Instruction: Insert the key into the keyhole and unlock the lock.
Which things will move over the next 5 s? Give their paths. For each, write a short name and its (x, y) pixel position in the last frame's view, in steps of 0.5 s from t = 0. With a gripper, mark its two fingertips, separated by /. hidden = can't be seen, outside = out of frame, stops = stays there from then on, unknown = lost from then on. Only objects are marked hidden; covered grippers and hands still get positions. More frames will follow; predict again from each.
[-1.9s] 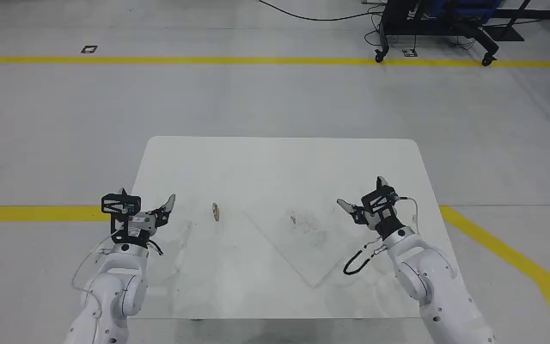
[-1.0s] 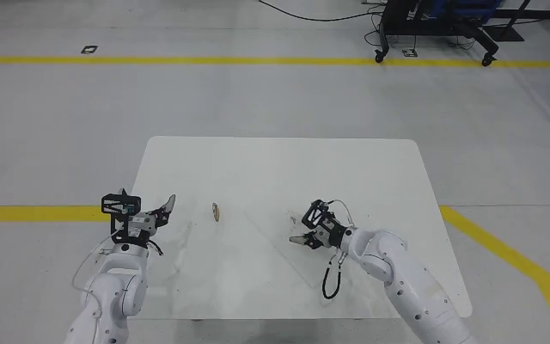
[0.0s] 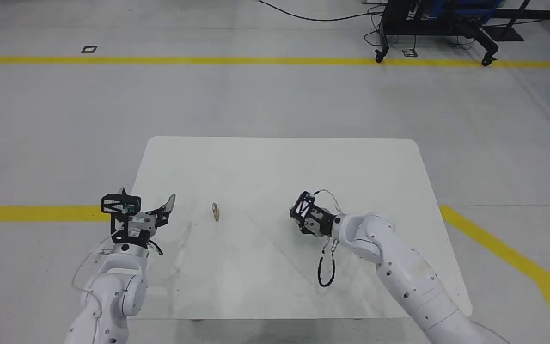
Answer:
small silver key: hidden hidden (275, 201) (258, 204) (247, 207) (243, 207) (240, 205) (237, 203) (233, 196) (232, 196) (244, 222)
robot's left gripper: (125, 192)/(179, 198) (125, 192)/(179, 198) (125, 192)/(179, 198) (160, 183)/(184, 184) (197, 179)/(184, 168) (214, 186)/(205, 185) (233, 197)/(233, 199) (234, 202)/(234, 203) (231, 198)/(231, 198) (229, 194)/(229, 194) (245, 228)/(245, 228)
robot's right gripper: (290, 215)/(290, 214) (292, 212)/(292, 211) (278, 197)/(278, 196) (266, 204)/(266, 204) (250, 200)/(250, 200) (240, 198)/(240, 198) (234, 196)/(234, 196) (236, 194)/(236, 194) (236, 196)/(236, 195) (242, 207)/(242, 192) (252, 222)/(256, 210)

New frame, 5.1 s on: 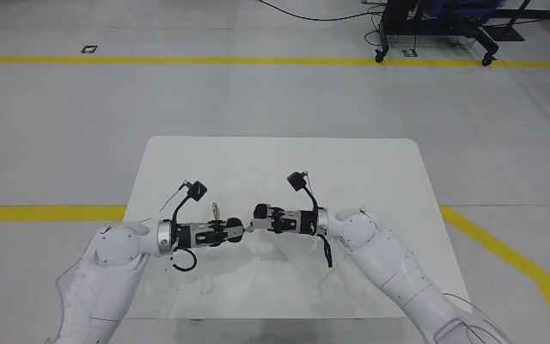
small silver key: (247, 229) (247, 228) (256, 215) (281, 191) (297, 184) stops
robot's left gripper: (245, 230)/(245, 230) (245, 229)/(245, 230) (242, 220)/(243, 220) (200, 189)/(224, 200) (196, 202)/(235, 219) (210, 206)/(225, 212) (217, 208)/(217, 209) (215, 208)/(216, 208) (212, 205)/(221, 210) (216, 205)/(217, 206) (214, 207)/(214, 207)
robot's right gripper: (253, 225)/(256, 213) (247, 227)/(248, 224) (248, 223)/(248, 223) (294, 185)/(294, 185) stops

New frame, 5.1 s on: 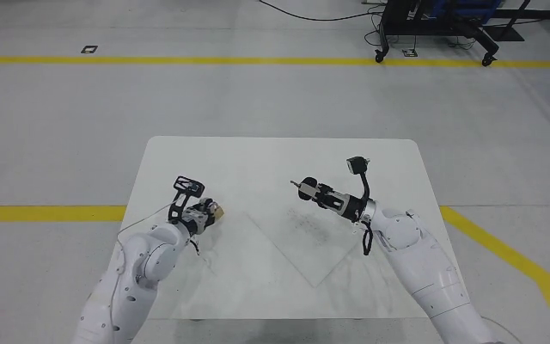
small silver key: (297, 184) (297, 184) (283, 181) (270, 178) (262, 184) (255, 188) (251, 187) (249, 185) stops
brass padlock: (216, 212) (213, 193) (223, 181) (234, 169) (234, 172) stops
robot's left gripper: (215, 205)/(216, 205) (212, 186)/(212, 186) (217, 164)/(217, 164) (237, 162)/(237, 162) (236, 165)/(236, 165) stops
robot's right gripper: (298, 185)/(298, 185) (298, 185)/(298, 185) (290, 175)/(290, 175) (271, 178)/(271, 178) (265, 181)/(265, 181) (257, 188)/(257, 188) (248, 188)/(248, 188) (252, 185)/(252, 185) stops

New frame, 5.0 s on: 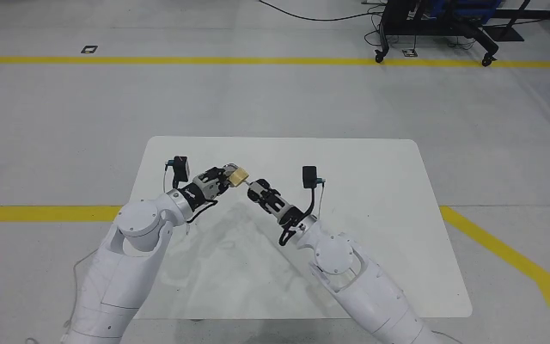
small silver key: (248, 183) (247, 184) (246, 183) (246, 184) (245, 187) (243, 181) (247, 187) (249, 190) (252, 187) (256, 175) (255, 162)
robot's left gripper: (237, 167)/(237, 166) (238, 167)/(238, 167) (239, 169)/(239, 168) (238, 175)/(238, 174) (247, 180)/(247, 179) (240, 167)/(239, 167) (245, 173)/(245, 172) (247, 175)/(247, 175) (248, 176)/(248, 176) (244, 167)/(244, 167) (242, 167)/(242, 167)
robot's right gripper: (251, 182)/(251, 183) (247, 183)/(247, 184) (247, 178)/(249, 180) (262, 170)/(261, 185) (250, 186)/(244, 190) (257, 190)/(245, 197) (254, 184)/(239, 207) (255, 185)/(245, 200) (251, 189)/(250, 189) (266, 174)/(265, 174) (290, 159)/(272, 174)

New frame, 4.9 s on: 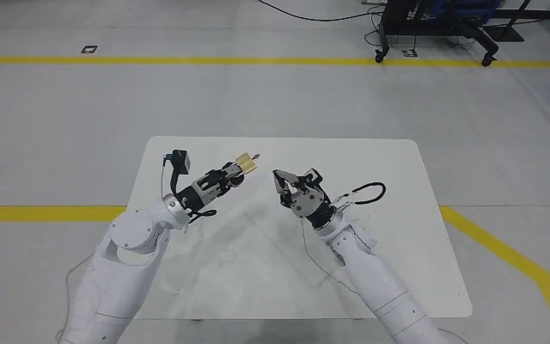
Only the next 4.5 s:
small silver key: (253, 158) (260, 179) (258, 197) (259, 207) (260, 211) (262, 214) (262, 214) (266, 207) (263, 196) (296, 225)
brass padlock: (242, 165) (246, 184) (244, 200) (244, 209) (246, 212) (247, 215) (247, 215) (252, 208) (249, 200) (285, 223)
robot's left gripper: (241, 166)/(241, 166) (245, 184)/(245, 184) (240, 204)/(240, 204) (244, 209)/(244, 209) (246, 215)/(246, 214) (247, 216)/(247, 216) (249, 216)/(249, 216) (250, 210)/(250, 210) (250, 201)/(250, 200) (285, 222)/(285, 222)
robot's right gripper: (277, 166)/(272, 172) (317, 152)/(278, 181) (295, 174)/(285, 182) (274, 218)/(281, 194) (266, 222)/(272, 197) (262, 219)/(264, 209) (262, 214)/(263, 213) (267, 207)/(267, 207) (282, 202)/(284, 194) (316, 187)/(315, 178)

